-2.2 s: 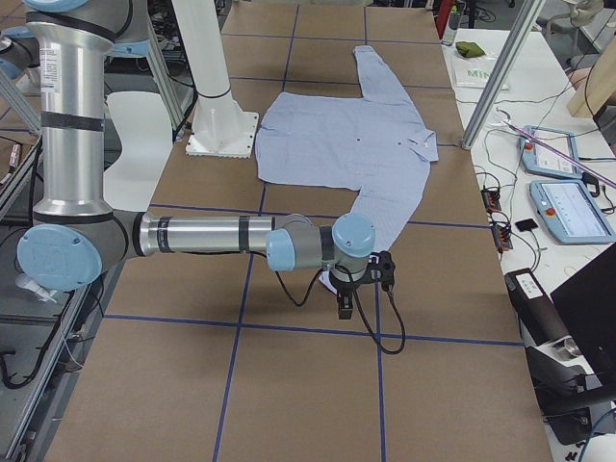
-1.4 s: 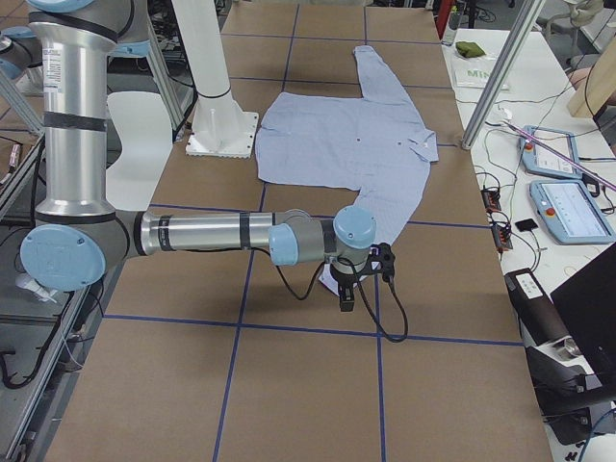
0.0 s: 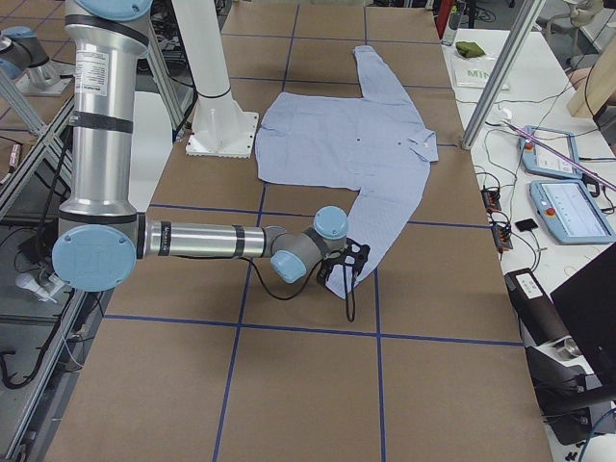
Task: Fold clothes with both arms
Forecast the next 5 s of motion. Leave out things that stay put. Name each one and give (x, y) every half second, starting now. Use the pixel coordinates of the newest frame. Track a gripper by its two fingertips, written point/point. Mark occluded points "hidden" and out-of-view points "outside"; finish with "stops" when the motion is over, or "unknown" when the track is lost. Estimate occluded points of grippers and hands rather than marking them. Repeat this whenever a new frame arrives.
light blue shirt: (352, 151) (352, 151) (352, 151) (352, 151) (352, 150) (352, 149) (351, 145) (349, 140) stops
robot's right gripper: (335, 256)/(325, 279) (330, 264)/(319, 285) (328, 266)/(318, 285) (326, 270)/(320, 281) (325, 271)/(325, 271) (349, 234)/(349, 234) (372, 168)/(371, 168) (378, 123)/(378, 123) (377, 105)/(377, 105) (376, 101)/(376, 102) (374, 94)/(373, 97)

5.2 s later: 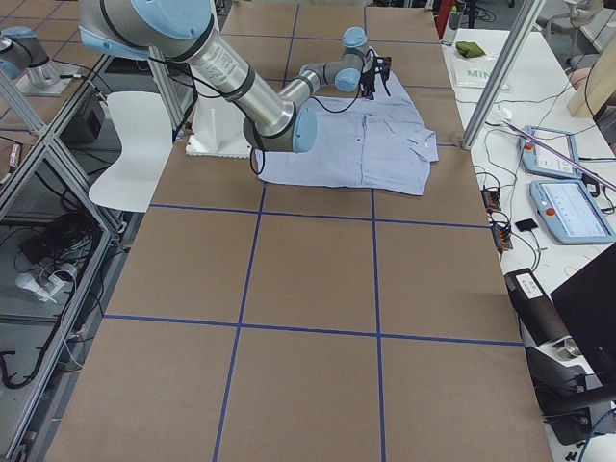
robot's left gripper: outside outside (356, 20)/(356, 25) (354, 40)/(355, 44) (356, 47)/(357, 51) (358, 50)/(359, 51) (366, 49)/(366, 49) (383, 69)/(383, 69) (380, 108)/(380, 108) (372, 127)/(372, 127) (362, 138)/(363, 138)
robot's right gripper: (373, 92)/(372, 99) (374, 86)/(369, 104) (374, 110)/(366, 130) (371, 138)/(362, 158) (367, 147)/(359, 168) (367, 150)/(359, 171) (368, 154)/(359, 175) (365, 177)/(359, 199) (363, 190)/(357, 212) stops

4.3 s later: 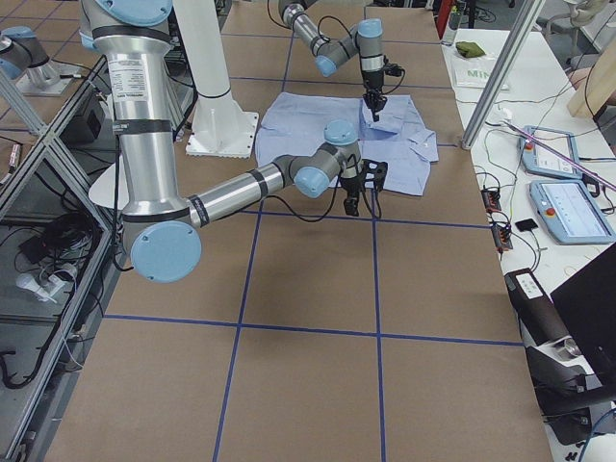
robot's left gripper: (376, 122)/(376, 122) (365, 135)/(365, 135) (360, 139)/(363, 141) (352, 126)/(361, 131) (340, 100)/(345, 104) (339, 94)/(342, 98) (338, 94)/(342, 98) (338, 94)/(342, 98) (338, 94)/(342, 98) (338, 93)/(342, 98) (326, 87)/(331, 91)
robot's right gripper: (362, 192)/(356, 215) (362, 192)/(356, 215) (361, 194)/(354, 216) (343, 183)/(336, 205) (299, 164)/(288, 183) (266, 166)/(252, 180) (264, 170)/(250, 181) (265, 171)/(253, 182) (266, 173)/(256, 181) (263, 175)/(260, 178) (267, 171)/(267, 171)

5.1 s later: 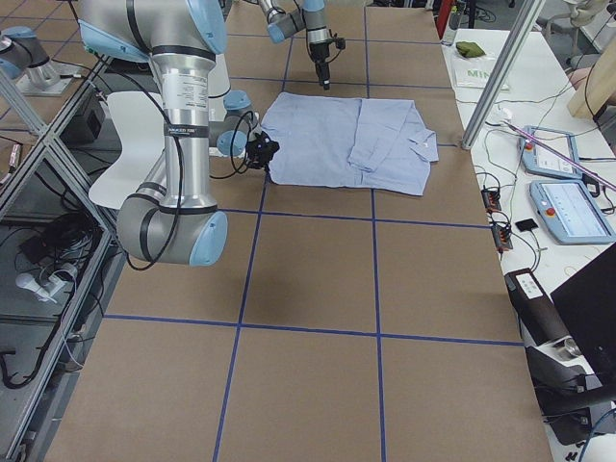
light blue shirt: (346, 143) (346, 143) (346, 143) (346, 143) (346, 143) (346, 143) (345, 142) (345, 141) (348, 140) (354, 139) (361, 139)
robot's left gripper: (323, 87)/(327, 91) (299, 87)/(303, 92) (288, 90)/(292, 97) (284, 90)/(289, 97) (283, 92)/(287, 97) (283, 94)/(286, 97) (284, 95)/(284, 96) (282, 91)/(282, 91) (276, 81)/(276, 81) (277, 75)/(277, 75) (310, 63)/(310, 63)
robot's right gripper: (267, 171)/(267, 171) (268, 169)/(268, 170) (268, 169)/(268, 170) (268, 169)/(268, 170) (268, 170)/(268, 170) (268, 169)/(268, 170) (268, 169)/(268, 169) (269, 168)/(269, 169) (270, 168)/(270, 168) (277, 157)/(277, 157) (306, 138)/(306, 139)

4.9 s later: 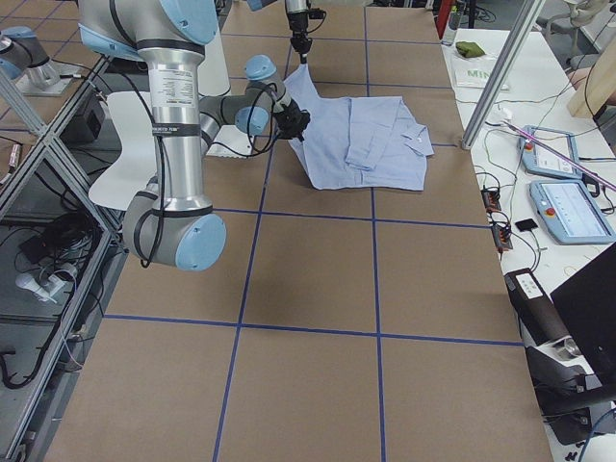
light blue shirt: (359, 139) (367, 139) (376, 139) (380, 139) stops
robot's left gripper: (302, 65)/(303, 66) (339, 54)/(339, 54) (363, 51)/(363, 51) (385, 69)/(385, 69) (400, 82)/(400, 82) (405, 88)/(405, 88) (404, 88)/(406, 89) (403, 87)/(406, 88) (401, 84)/(405, 86) stops
robot's right gripper: (301, 141)/(300, 141) (331, 129)/(331, 129) (354, 125)/(354, 125) (379, 140)/(379, 140) (399, 159)/(399, 159) (411, 173)/(411, 173) (419, 177)/(419, 178) (423, 175)/(421, 177) (414, 155)/(400, 171) (368, 162)/(351, 178) (362, 171)/(345, 187)

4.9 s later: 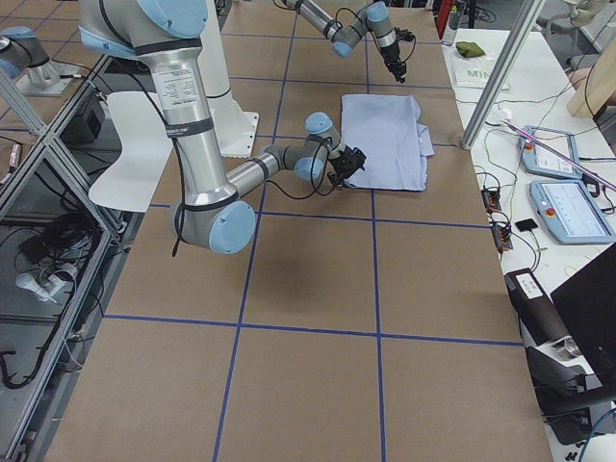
light blue shirt: (385, 142) (369, 147) (354, 151) (338, 155) (317, 157) (297, 159) (296, 158) (301, 156) (307, 153) (319, 149) (331, 145)
robot's left gripper: (399, 82)/(403, 83) (399, 81)/(403, 83) (392, 78)/(395, 79) (363, 72)/(367, 73) (333, 88)/(338, 89) (314, 104)/(319, 106) (310, 111)/(315, 114) (315, 113)/(315, 114) (329, 106)/(329, 106) (371, 103)/(371, 103) (397, 102)/(401, 103)
robot's right gripper: (362, 170)/(345, 186) (358, 177)/(348, 185) (325, 168)/(325, 168) (268, 158)/(268, 159) (232, 152)/(231, 152) (237, 145)/(228, 151) (269, 140)/(248, 153) (275, 145)/(255, 158) (277, 146)/(257, 158) (281, 145)/(261, 157) (299, 137)/(281, 151)

